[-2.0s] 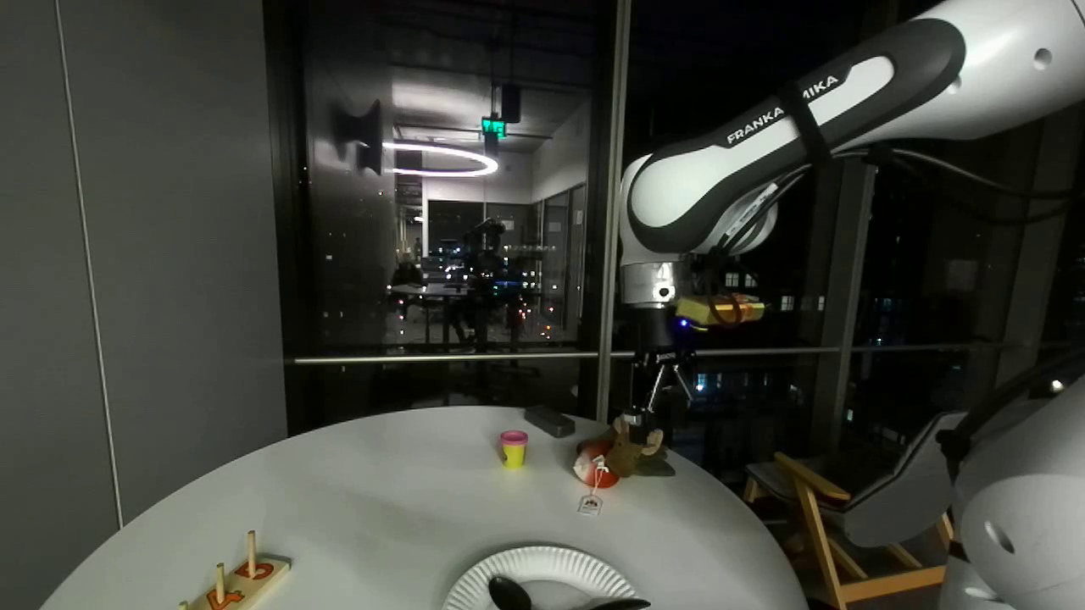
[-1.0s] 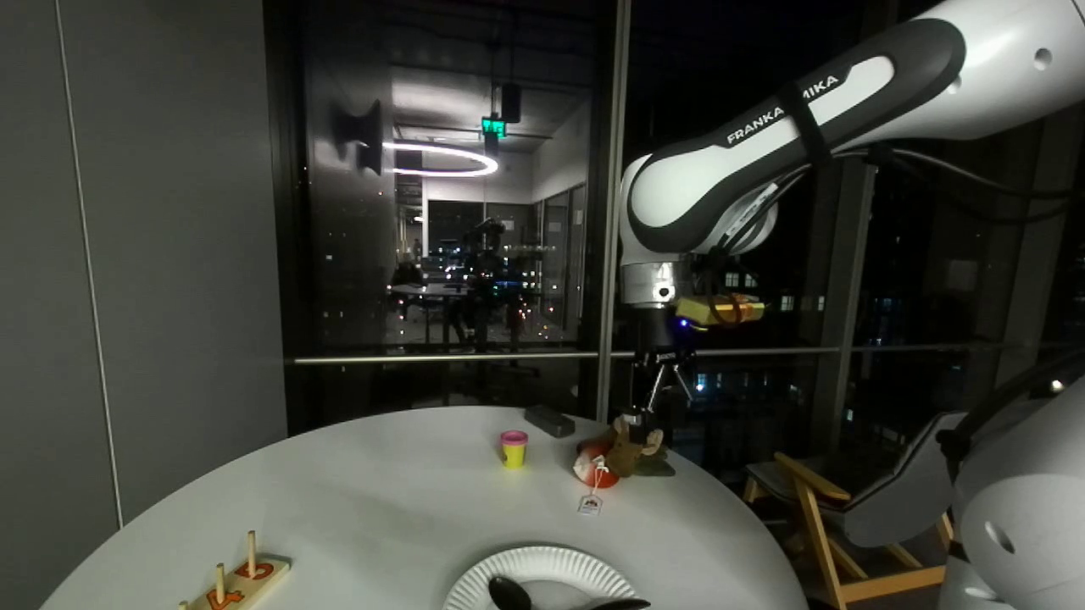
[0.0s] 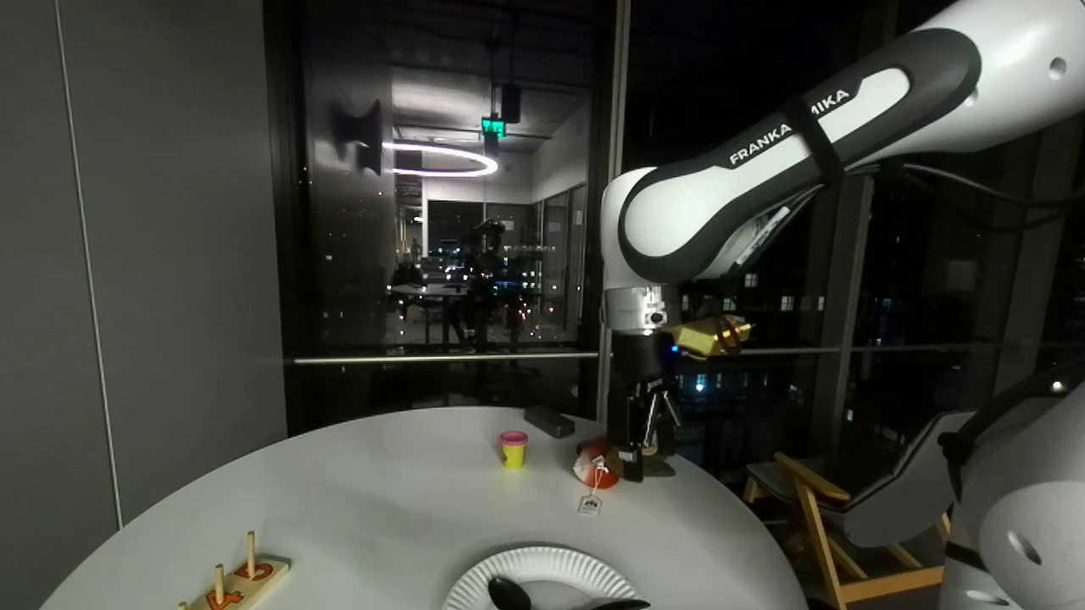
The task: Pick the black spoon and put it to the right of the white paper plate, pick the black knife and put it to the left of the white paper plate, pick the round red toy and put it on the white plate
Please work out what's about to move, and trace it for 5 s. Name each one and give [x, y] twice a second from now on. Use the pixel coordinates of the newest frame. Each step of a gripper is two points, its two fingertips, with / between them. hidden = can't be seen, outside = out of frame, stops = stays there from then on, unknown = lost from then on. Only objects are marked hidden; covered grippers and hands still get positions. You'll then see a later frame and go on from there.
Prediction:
black spoon: [522, 602] [522, 602] [533, 599] [548, 594] [562, 588] [577, 582] [585, 535] [616, 481] [626, 525] [627, 537] [628, 548]
black knife: [607, 607] [607, 607] hidden hidden hidden [571, 595] stops
gripper: [666, 452]/[637, 477] [597, 507]/[572, 552] [575, 579]/outside outside outside [561, 589]/[557, 597] [570, 534]/[566, 541] [602, 479]/[598, 484] [610, 526]/[605, 530] [617, 519]/[594, 539] [605, 497]/[574, 538]

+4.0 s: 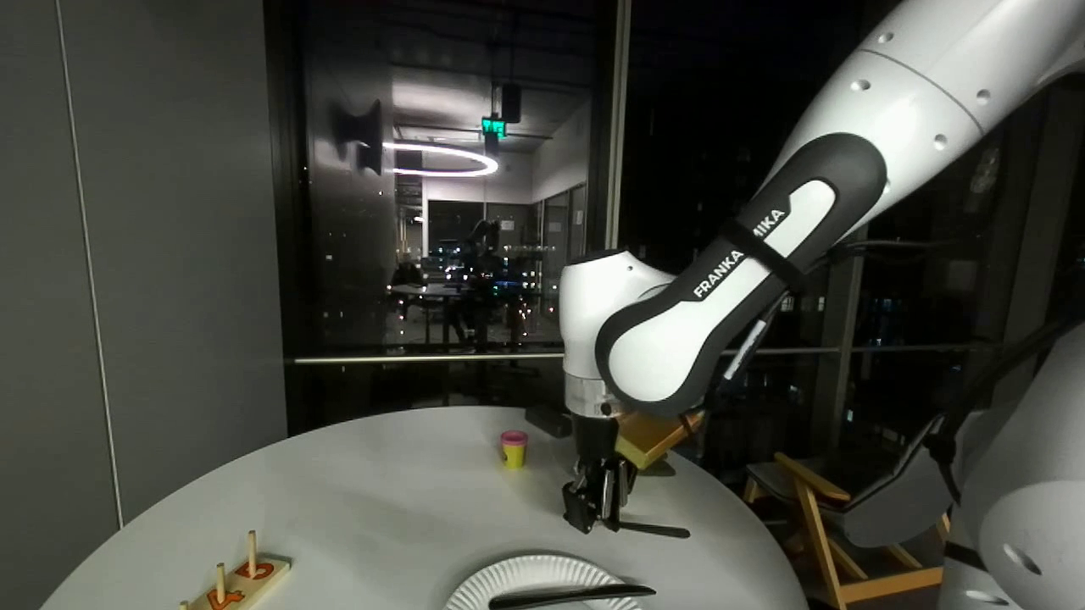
black spoon: [626, 525] [627, 537] [628, 548] [629, 552] stops
black knife: [571, 595] [571, 595] [571, 595] [571, 595] [571, 595] [570, 595] [558, 594] [549, 589] [541, 605] stops
gripper: [610, 526]/[605, 530] [617, 519]/[594, 539] [605, 497]/[574, 538] [622, 523]/[619, 580] [607, 538]/[618, 603] [592, 579]/outside [586, 591]/outside [576, 589]/[576, 597] outside outside [547, 589]/outside

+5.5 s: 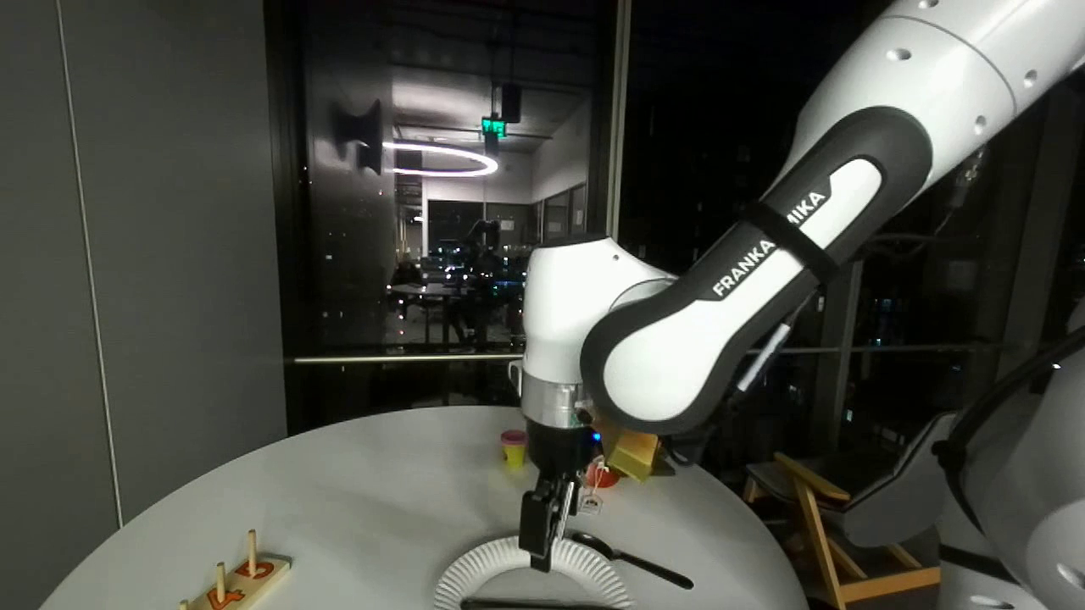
black knife: [541, 607] [541, 607] [541, 607] [539, 605] [533, 599] [528, 587] [509, 574] [500, 579] hidden hidden hidden
gripper: [566, 513]/[541, 565] [591, 519]/[578, 563] [581, 550]/[574, 604] [571, 593]/outside outside [551, 599]/[550, 607] [525, 576]/[524, 584] [515, 604]/outside outside [534, 608]/outside [540, 585]/outside

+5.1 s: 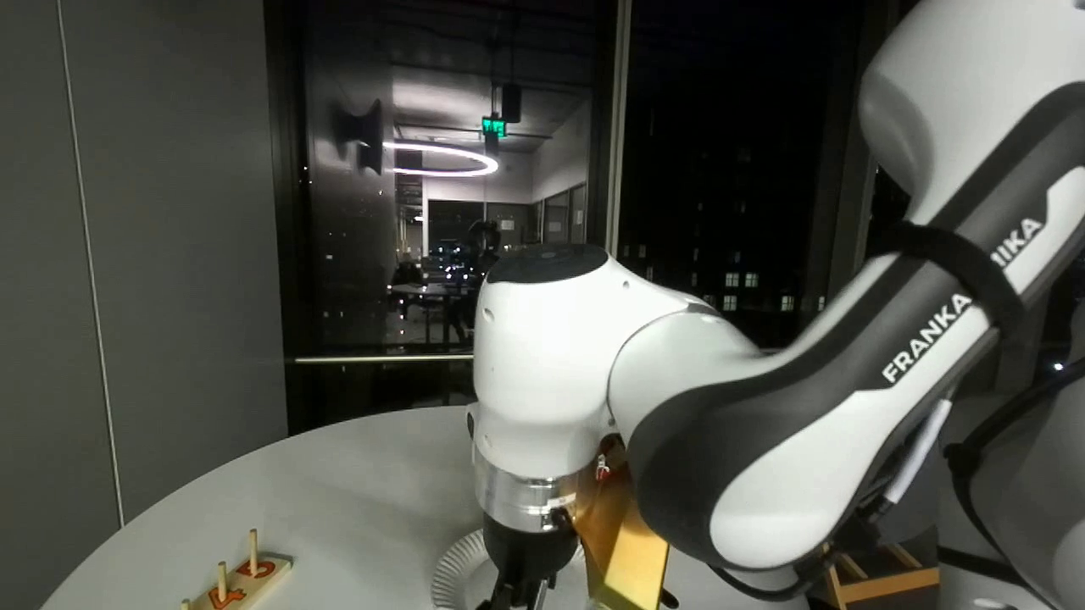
gripper: [541, 582]/outside [577, 465]/[521, 507] [601, 426]/[545, 456] [607, 431]/[552, 460] [615, 398]/[559, 412] [616, 405]/[567, 424] [625, 406]/[591, 434] [617, 407]/[602, 440] [596, 409]/[596, 442] [593, 424]/[591, 453] [596, 433]/[594, 460]

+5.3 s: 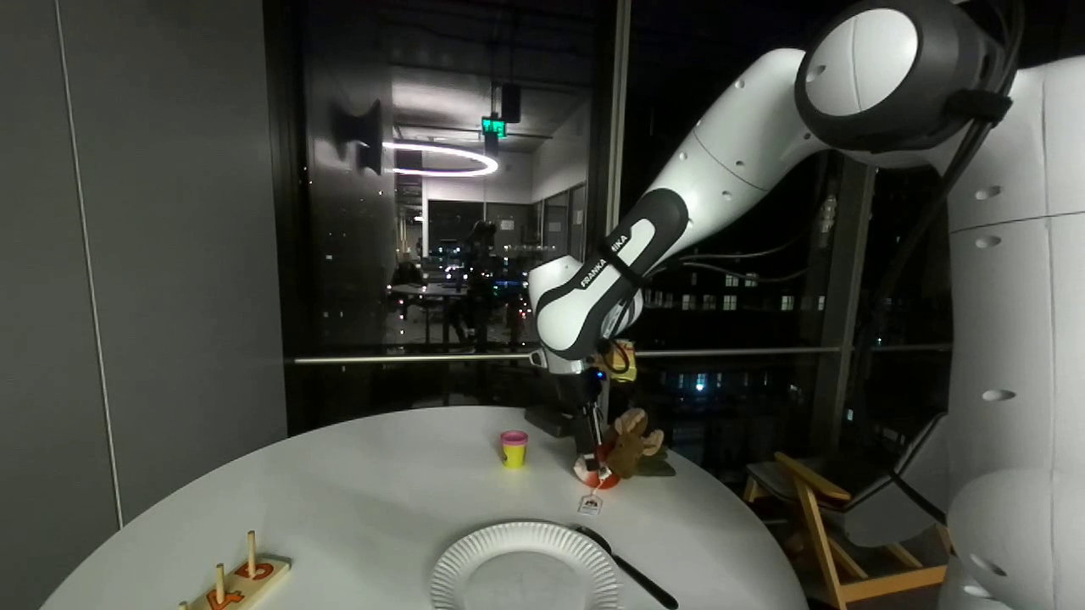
round red plush radish with green leaves: [610, 464] [610, 464] [607, 462] [596, 439] [566, 416] [539, 406] [530, 408] [526, 403] [516, 391] [508, 381] [525, 406]
brown plush moose: [631, 446] [631, 446] [628, 443] [604, 423] [579, 425] [559, 430] [551, 432] stops
gripper: [597, 442]/[596, 468] [597, 451]/[595, 468] [595, 459]/[594, 463] [578, 420]/[577, 423] [546, 372]/[546, 374] [526, 381]/[526, 384] [515, 357]/[514, 360] [503, 388]/[503, 391] [505, 378]/[506, 380] [504, 344]/[502, 347] [514, 382]/[512, 386]

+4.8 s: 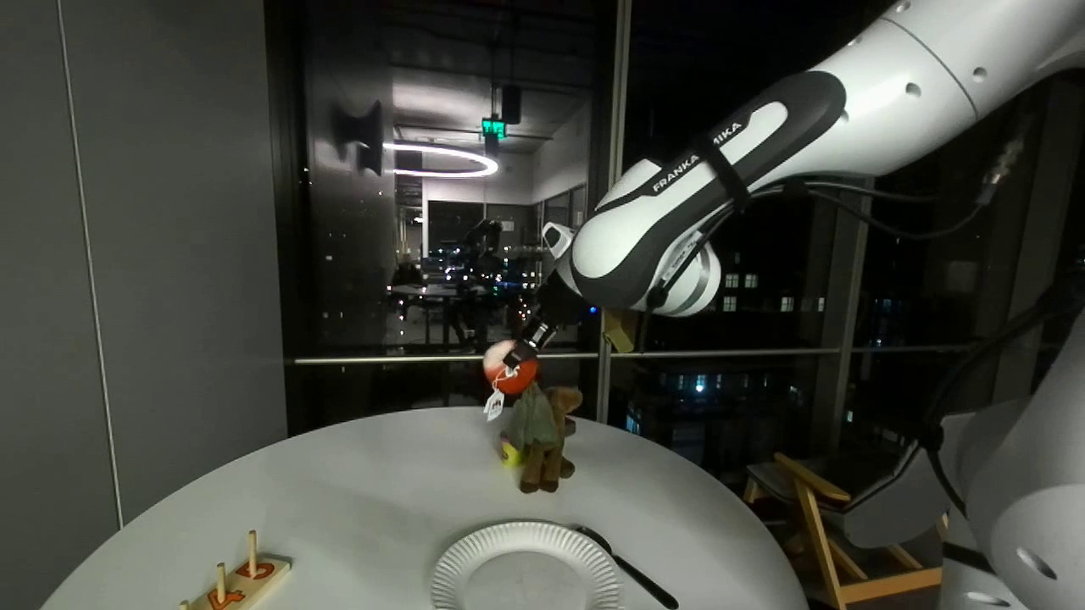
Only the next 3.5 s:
round red plush radish with green leaves: [520, 391] [533, 427] [571, 452] [578, 506] [575, 536] [574, 543] [568, 552] [565, 557]
gripper: [510, 359]/[508, 362] [515, 392]/[515, 396] [553, 414]/[555, 416] [557, 480]/[560, 482] [552, 516]/[555, 519] [546, 517]/[552, 522] [538, 500]/[551, 519] [534, 481]/[541, 508]

